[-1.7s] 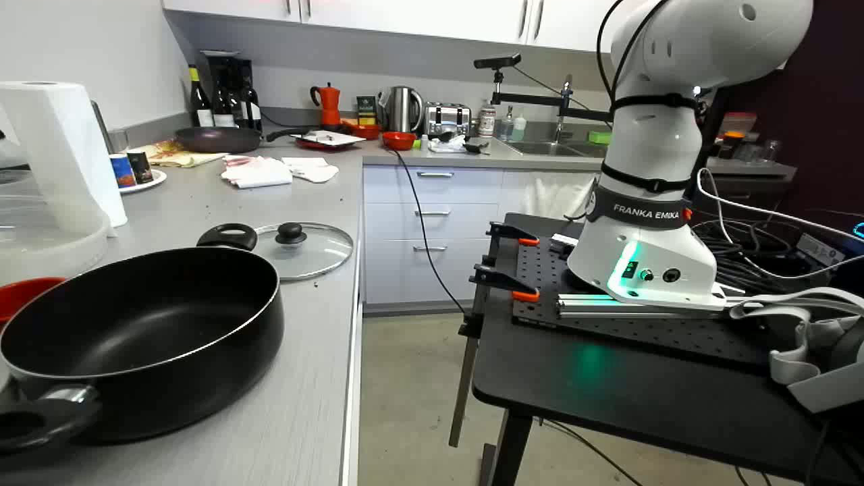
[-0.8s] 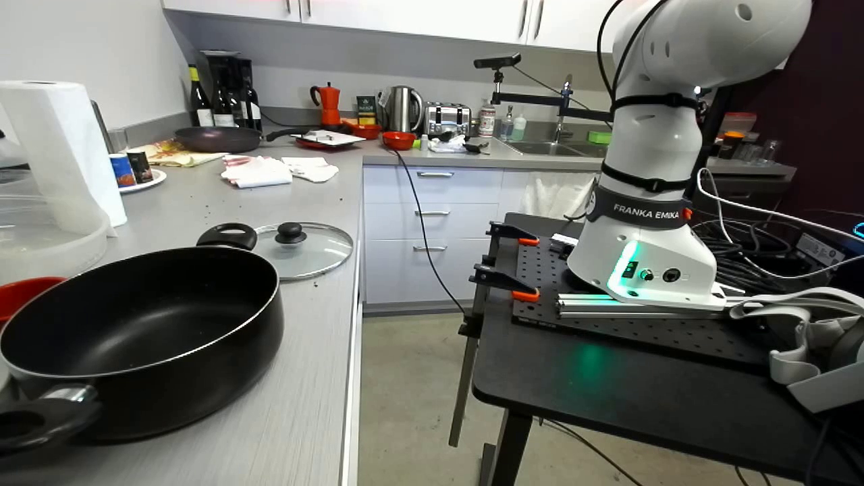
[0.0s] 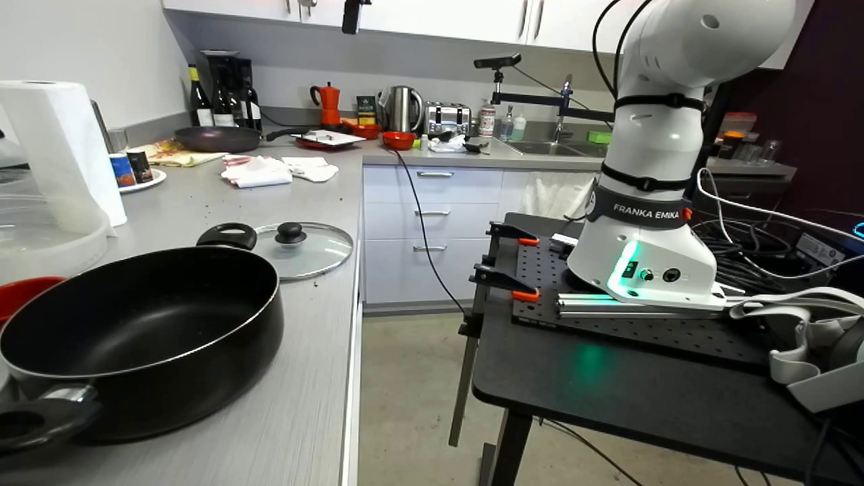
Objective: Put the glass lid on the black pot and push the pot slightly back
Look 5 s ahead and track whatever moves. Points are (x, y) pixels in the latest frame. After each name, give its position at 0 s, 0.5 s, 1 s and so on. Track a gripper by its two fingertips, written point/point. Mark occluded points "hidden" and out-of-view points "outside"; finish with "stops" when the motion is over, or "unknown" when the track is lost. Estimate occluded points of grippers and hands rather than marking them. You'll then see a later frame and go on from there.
glass lid with black knob: (292, 250) (292, 250) (292, 250) (292, 250) (292, 250) (292, 250) (292, 250) (292, 250) (292, 250) (287, 244) (282, 225)
gripper: (347, 35)/(308, 10) (335, 92)/(295, 87) (323, 124)/(282, 123) (314, 155)/(274, 158) (311, 183)/(271, 190) (308, 202)/(269, 211) (310, 217)/(270, 228) (310, 225)/(271, 236) (304, 230)/(274, 239) (299, 230)/(278, 236) (296, 220)/(275, 225)

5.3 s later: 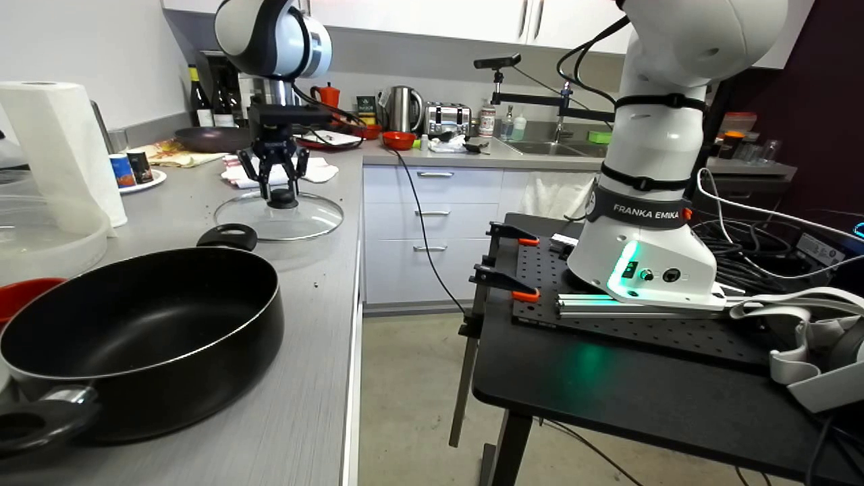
glass lid with black knob: (279, 215) (266, 168) (257, 132) (262, 127) (257, 156) (245, 189) (231, 219) (201, 239) (171, 256) (157, 264) (150, 278)
gripper: (292, 198)/(271, 202) (281, 152)/(259, 153) (268, 107)/(244, 107) (279, 102)/(256, 104) (272, 130)/(248, 135) (259, 162)/(234, 171) (247, 188)/(222, 199) (218, 205)/(191, 220) (189, 217)/(159, 235) (178, 220)/(147, 240) (172, 235)/(141, 257)

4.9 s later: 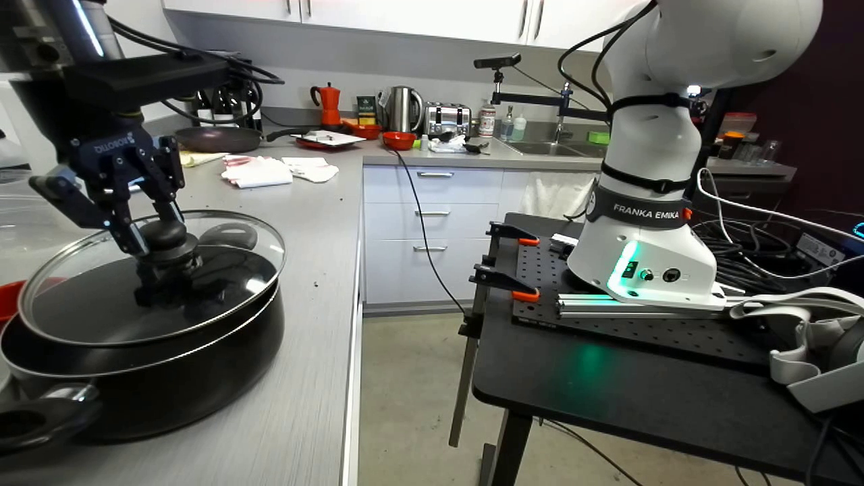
glass lid with black knob: (153, 275) (144, 287) (135, 293) (138, 295) (143, 296) (146, 297) (142, 301) stops
gripper: (174, 231)/(142, 252) (166, 241)/(134, 264) (158, 244)/(123, 267) (162, 246)/(125, 268) (171, 249)/(135, 269) (174, 251)/(138, 271) (169, 254)/(132, 275) (168, 256)/(131, 277) (172, 239)/(105, 274) (171, 234)/(97, 271) (172, 226)/(96, 261)

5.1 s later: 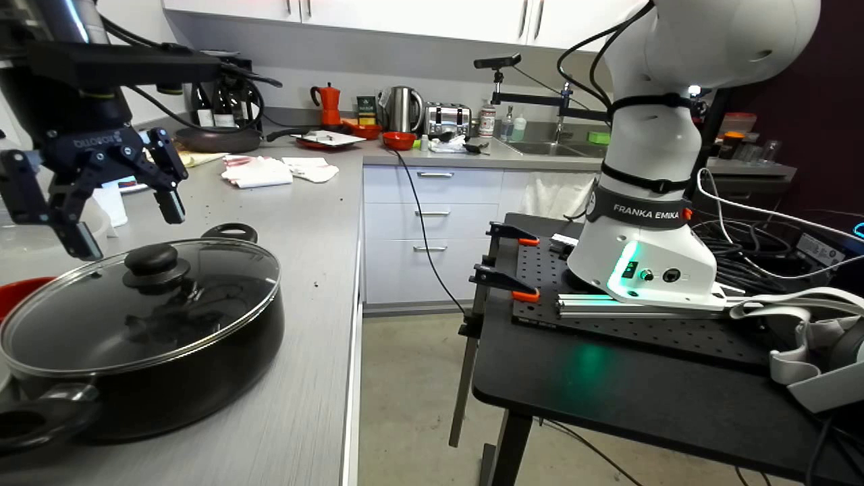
gripper: (174, 224)/(98, 259) (225, 215)/(159, 247) (278, 227)/(227, 258) (314, 247)/(273, 282) (338, 259)/(306, 297) (346, 266)/(323, 303) (346, 270)/(329, 306) (334, 274)/(318, 310) (325, 282)/(309, 319) (317, 288)/(302, 324) (295, 289)/(280, 324)

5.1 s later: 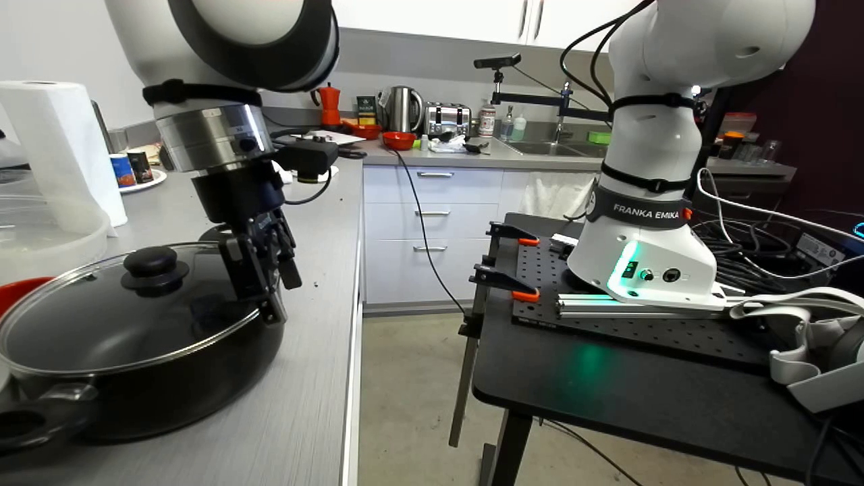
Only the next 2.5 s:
gripper: (293, 289)/(278, 324) (291, 290)/(278, 325) (291, 290)/(278, 324) (297, 286)/(280, 322) (289, 266)/(265, 303) (270, 246)/(244, 282)

